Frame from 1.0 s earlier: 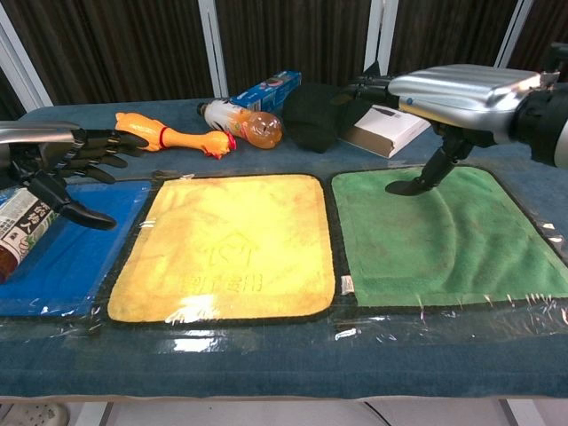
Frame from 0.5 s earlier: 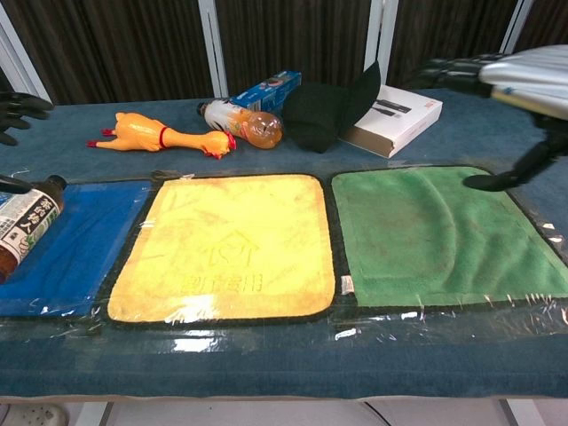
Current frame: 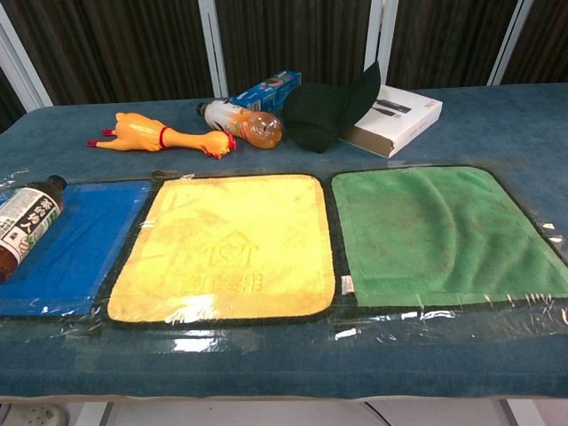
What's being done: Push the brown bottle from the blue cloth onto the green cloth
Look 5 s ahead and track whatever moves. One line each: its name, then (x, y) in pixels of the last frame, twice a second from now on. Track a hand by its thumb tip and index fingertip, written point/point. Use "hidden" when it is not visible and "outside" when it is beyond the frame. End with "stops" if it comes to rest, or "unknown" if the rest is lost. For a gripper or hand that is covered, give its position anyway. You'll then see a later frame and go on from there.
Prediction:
brown tea bottle: (21, 226) (21, 226) (44, 224) (84, 217) (119, 218) (187, 211) (214, 205) (254, 199) (290, 193) (314, 189) (339, 184)
left robot hand: outside outside (36, 193)/(32, 195) (61, 190)/(56, 192) (96, 195)/(88, 196) (157, 197)/(152, 199) (182, 178)/(177, 180) (217, 170)/(223, 177) (251, 159)/(253, 167) (277, 152)/(280, 162) (314, 171)/(311, 178)

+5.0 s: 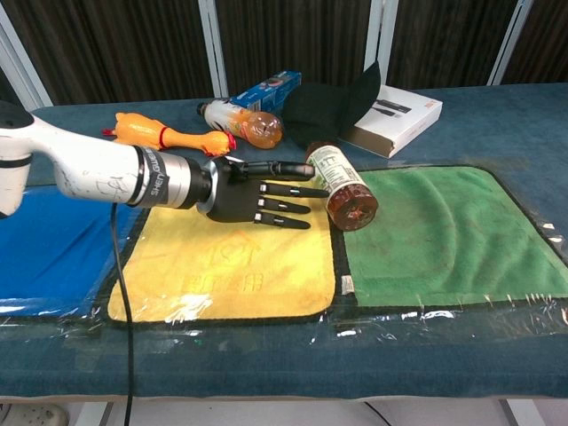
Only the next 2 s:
brown tea bottle: (339, 184) (376, 177) (393, 172) stops
left robot hand: (314, 171)/(311, 178) (364, 175)/(351, 178) (402, 178)/(383, 179) (285, 159)/(288, 121) (116, 168)/(138, 62)

